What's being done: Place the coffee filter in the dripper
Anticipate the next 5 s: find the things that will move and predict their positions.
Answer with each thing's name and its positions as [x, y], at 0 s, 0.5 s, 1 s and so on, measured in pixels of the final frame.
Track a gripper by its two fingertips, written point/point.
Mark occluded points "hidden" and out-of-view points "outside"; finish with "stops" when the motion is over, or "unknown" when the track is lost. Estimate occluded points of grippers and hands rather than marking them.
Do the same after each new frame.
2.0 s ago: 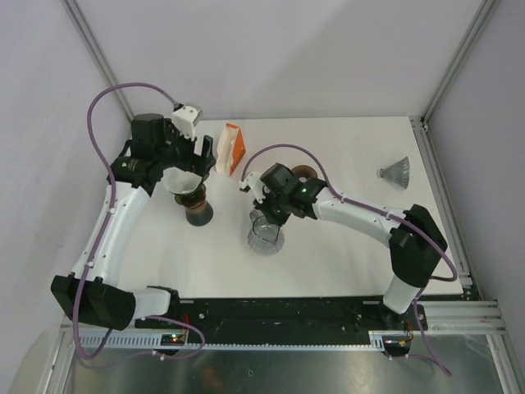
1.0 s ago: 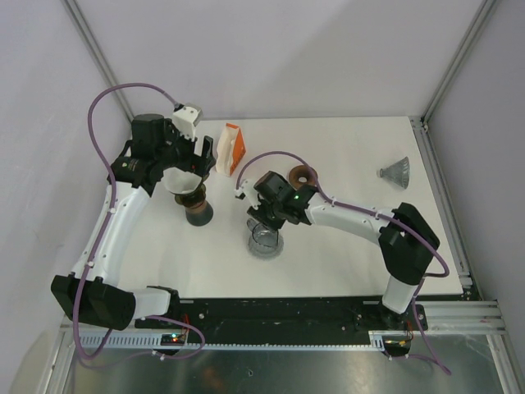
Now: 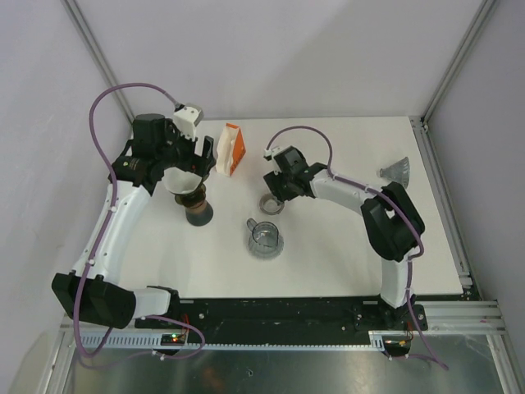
clear ring-shaped dripper holder: [272, 204] [271, 205] [271, 199] [272, 193] [262, 226] stops
robot's right gripper: [276, 200]/[290, 192] [278, 204]/[283, 201] [283, 196]/[284, 196] [275, 186]/[276, 186] [264, 221]/[265, 220] [264, 223]/[264, 222] [266, 217]/[267, 216] [266, 217]/[266, 216] [266, 222]/[266, 221] [265, 224]/[267, 220] [264, 220]/[269, 213]

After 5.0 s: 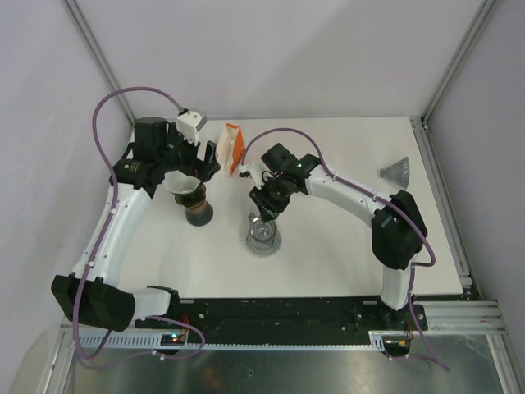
robot's left gripper: [196, 153]/[219, 166] [197, 158]/[220, 170] [207, 169]/[225, 179] [230, 185]/[241, 192] [235, 190]/[247, 198] [243, 200]/[252, 207] [244, 211]/[253, 218] [251, 216]/[253, 218] [255, 218]/[255, 218] stops
robot's right gripper: [264, 220]/[268, 214] [259, 218]/[259, 218] [257, 229]/[257, 229] [258, 229]/[258, 229] [256, 218]/[262, 211] [264, 215]/[271, 209] [264, 217]/[269, 213] [265, 216]/[265, 215] stops

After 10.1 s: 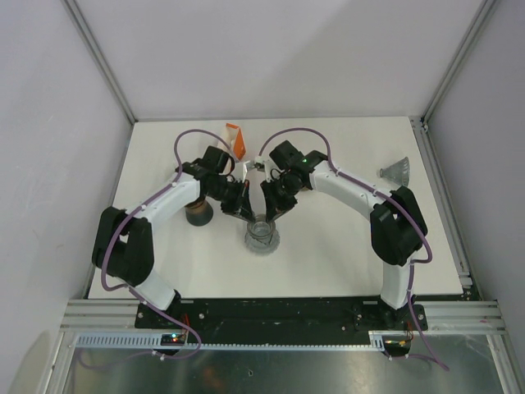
robot's right gripper: [267, 221]/[268, 221] [267, 220]/[268, 219] [266, 217]/[267, 217] [267, 217]/[268, 216] [267, 217]/[268, 217] [267, 216]/[268, 216] [266, 215]/[269, 214] [267, 208]/[271, 205] [263, 204]/[263, 204] [268, 214]/[268, 214] [265, 217]/[265, 217]

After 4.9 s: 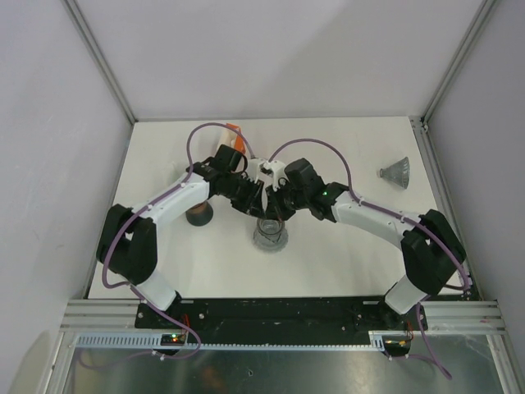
robot's right gripper: [265, 217]/[265, 217] [266, 219]/[266, 219] [266, 222]/[266, 222] [265, 223]/[265, 223] [266, 220]/[266, 220] [270, 226]/[270, 226] [272, 224]/[272, 224] [274, 216]/[283, 210] [283, 226]/[295, 222] [283, 223]/[285, 222] [277, 218]/[278, 216]

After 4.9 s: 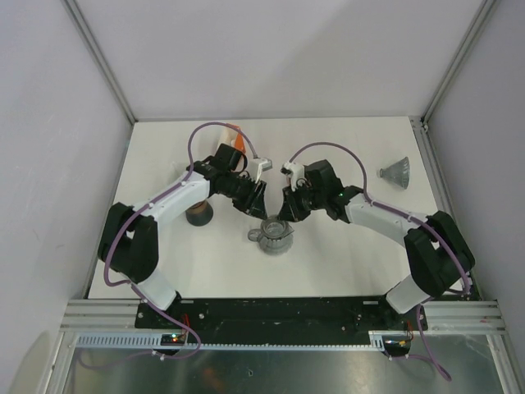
clear ring-shaped dripper holder: [275, 227] [274, 227] [274, 227] [275, 227] [274, 229] [274, 230] [273, 229] [271, 227] [268, 224] stops
robot's left gripper: [261, 215]/[267, 218] [261, 216]/[266, 219] [262, 216]/[268, 219] [262, 221]/[267, 224] [264, 224]/[268, 227] [264, 228]/[268, 230] [264, 226]/[267, 229] [263, 224]/[267, 227] [261, 221]/[265, 224] [256, 215]/[261, 219] [259, 211]/[265, 216]
robot's right gripper: [278, 218]/[279, 217] [275, 213]/[281, 207] [278, 206]/[286, 199] [280, 223]/[291, 219] [280, 223]/[283, 222] [279, 223]/[281, 222] [277, 222]/[279, 221] [277, 220]/[279, 219] [275, 218]/[277, 218] [272, 214]/[274, 214] [275, 214]/[277, 213]

